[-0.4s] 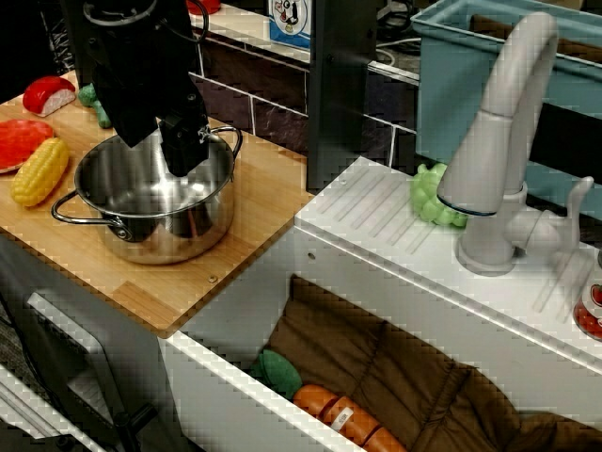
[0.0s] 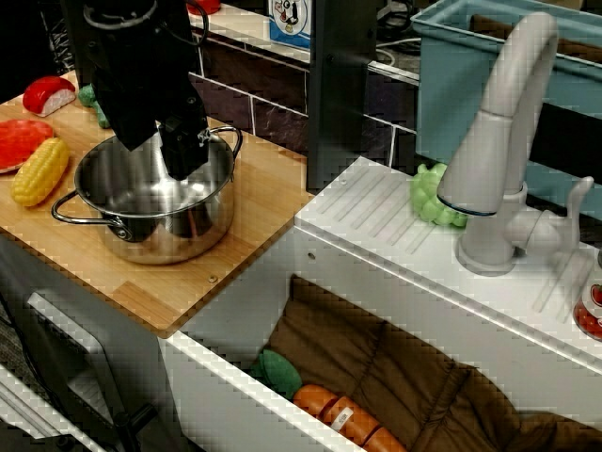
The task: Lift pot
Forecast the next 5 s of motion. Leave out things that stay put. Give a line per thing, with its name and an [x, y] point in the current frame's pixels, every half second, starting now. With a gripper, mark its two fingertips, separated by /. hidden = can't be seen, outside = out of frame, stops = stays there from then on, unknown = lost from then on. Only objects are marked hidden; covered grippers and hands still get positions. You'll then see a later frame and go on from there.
stainless steel pot: [155, 194] [155, 194] [155, 194] [155, 194] [154, 194] [142, 195] [135, 170] [127, 129] [118, 42] [103, 3] [100, 2]
black robot gripper: [132, 149]/[180, 179] [154, 157]/[200, 187] [176, 166]/[221, 195] [177, 175]/[222, 203] [163, 202]/[206, 233] [143, 213]/[173, 243] [149, 178]/[171, 200] [158, 140]/[175, 154] outside outside outside

